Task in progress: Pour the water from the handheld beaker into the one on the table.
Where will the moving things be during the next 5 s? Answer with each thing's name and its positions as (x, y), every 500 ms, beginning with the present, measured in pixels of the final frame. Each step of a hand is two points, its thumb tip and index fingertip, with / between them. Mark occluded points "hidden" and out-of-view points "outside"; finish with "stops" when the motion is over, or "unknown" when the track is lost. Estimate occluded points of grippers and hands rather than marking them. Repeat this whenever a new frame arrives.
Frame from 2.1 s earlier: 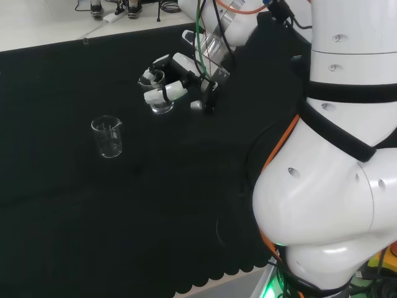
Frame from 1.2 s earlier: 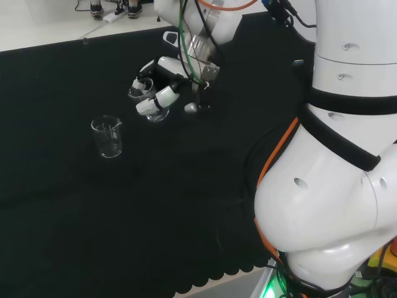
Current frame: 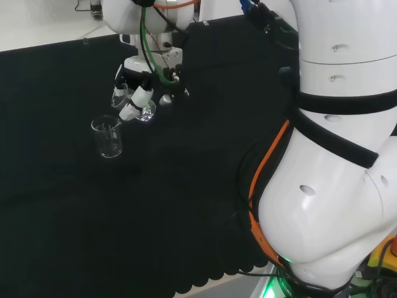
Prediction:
clear glass beaker: (133, 104) (132, 106) (131, 106) (131, 106) (128, 107) stops
white and black robot hand: (123, 116)/(118, 95) (123, 118)/(116, 98) (124, 120)/(115, 100) (124, 122)/(114, 101) (122, 123)/(111, 103) stops

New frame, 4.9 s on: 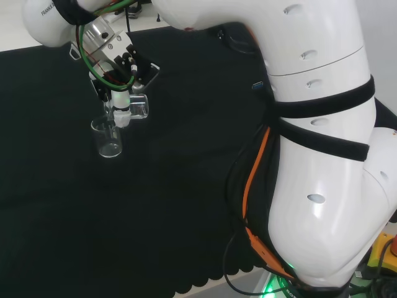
clear glass beaker: (126, 107) (126, 106) (123, 104) (123, 106) (120, 107) (118, 106) (122, 111) (117, 107) (119, 107) (120, 107) (122, 108)
white and black robot hand: (122, 125)/(110, 105) (123, 124)/(111, 104) (119, 122)/(108, 102) (119, 125)/(107, 104) (116, 126)/(104, 106) (114, 126)/(102, 106) (118, 130)/(105, 110) (114, 127)/(101, 107) (116, 127)/(103, 107) (118, 127)/(104, 107) (119, 128)/(106, 108)

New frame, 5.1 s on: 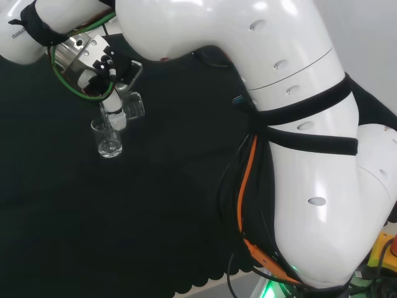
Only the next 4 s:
clear glass beaker: (122, 108) (120, 106) (116, 103) (115, 103) (116, 103) (120, 101) (124, 96) (126, 90) (127, 86)
white and black robot hand: (120, 128)/(106, 108) (117, 126)/(103, 106) (113, 123)/(100, 104) (112, 123)/(99, 104) (113, 123)/(100, 104) (117, 121)/(104, 101) (120, 115)/(107, 95) (120, 107)/(109, 85) (121, 102)/(110, 80)

